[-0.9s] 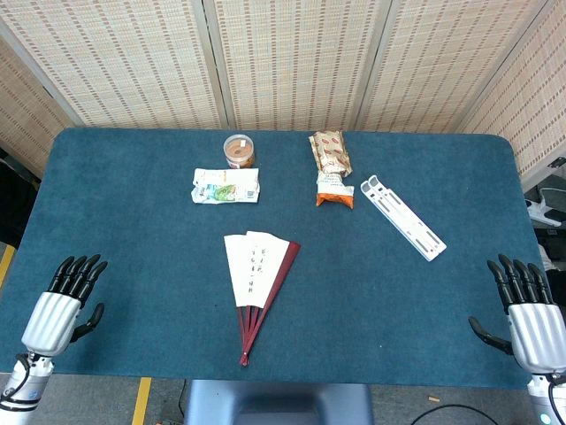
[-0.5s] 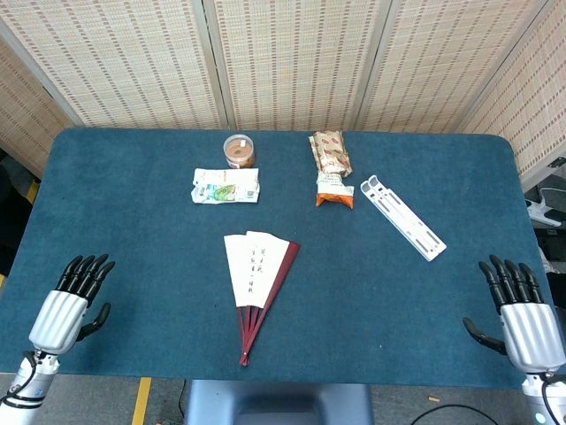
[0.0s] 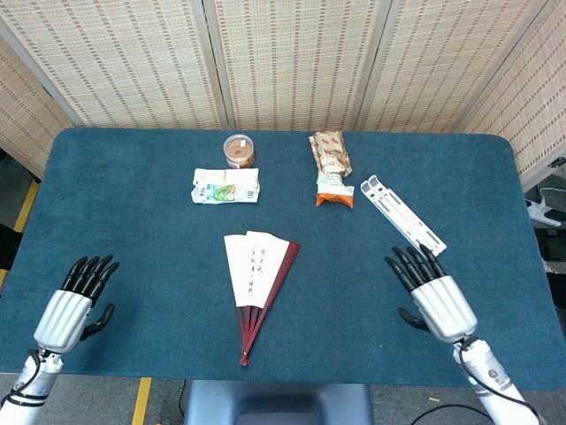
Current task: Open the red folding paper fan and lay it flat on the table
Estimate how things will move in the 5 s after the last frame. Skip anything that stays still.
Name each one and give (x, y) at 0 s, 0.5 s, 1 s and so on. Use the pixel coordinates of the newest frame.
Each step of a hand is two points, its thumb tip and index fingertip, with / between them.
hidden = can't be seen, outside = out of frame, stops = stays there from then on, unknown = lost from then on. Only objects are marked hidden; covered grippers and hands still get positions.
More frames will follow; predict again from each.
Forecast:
red folding paper fan: (258, 282) (258, 282) (258, 282) (258, 282) (254, 277) (250, 274) (249, 251) (226, 237) (200, 232) (190, 233) (185, 234)
left robot hand: (111, 305)/(119, 263) (105, 300)/(110, 258) (102, 298)/(106, 255) (100, 296)/(103, 253) (96, 294)/(98, 251) (106, 294)/(109, 251) (135, 289)/(135, 240) (167, 274)/(164, 227) (187, 258)/(181, 215) (190, 251)/(185, 211) (182, 246)/(182, 217)
right robot hand: (399, 309)/(386, 258) (308, 291)/(299, 262) (265, 282)/(256, 262) (257, 280)/(248, 257) (251, 275)/(241, 251) (245, 262)/(235, 239) (256, 241)/(246, 203) (237, 229)/(230, 183) (214, 223)/(210, 177) (204, 222)/(201, 178) (199, 225)/(195, 182)

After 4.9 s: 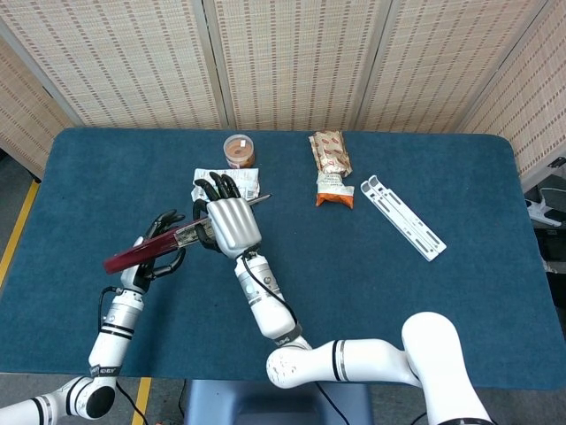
red folding paper fan: (185, 236) (183, 228) (190, 230) (197, 227) (204, 223) (211, 218) (214, 216) (234, 223) (245, 242) (248, 260) (272, 270)
left robot hand: (184, 248)/(184, 216) (177, 240)/(173, 222) (171, 237)/(163, 225) (157, 236)/(149, 220) (144, 227)/(139, 211) (134, 214)/(131, 201) (131, 211)/(133, 202) (141, 233)/(148, 217) (148, 255)/(156, 227) (139, 267)/(142, 222) (132, 265)/(136, 228)
right robot hand: (199, 226)/(195, 182) (200, 224)/(197, 182) (202, 222)/(200, 179) (216, 209)/(216, 165) (233, 201)/(232, 156) (247, 198)/(245, 150) (251, 206)/(244, 156) (273, 227)/(260, 175) (290, 255)/(276, 207) (307, 279)/(292, 242) (321, 299)/(308, 276)

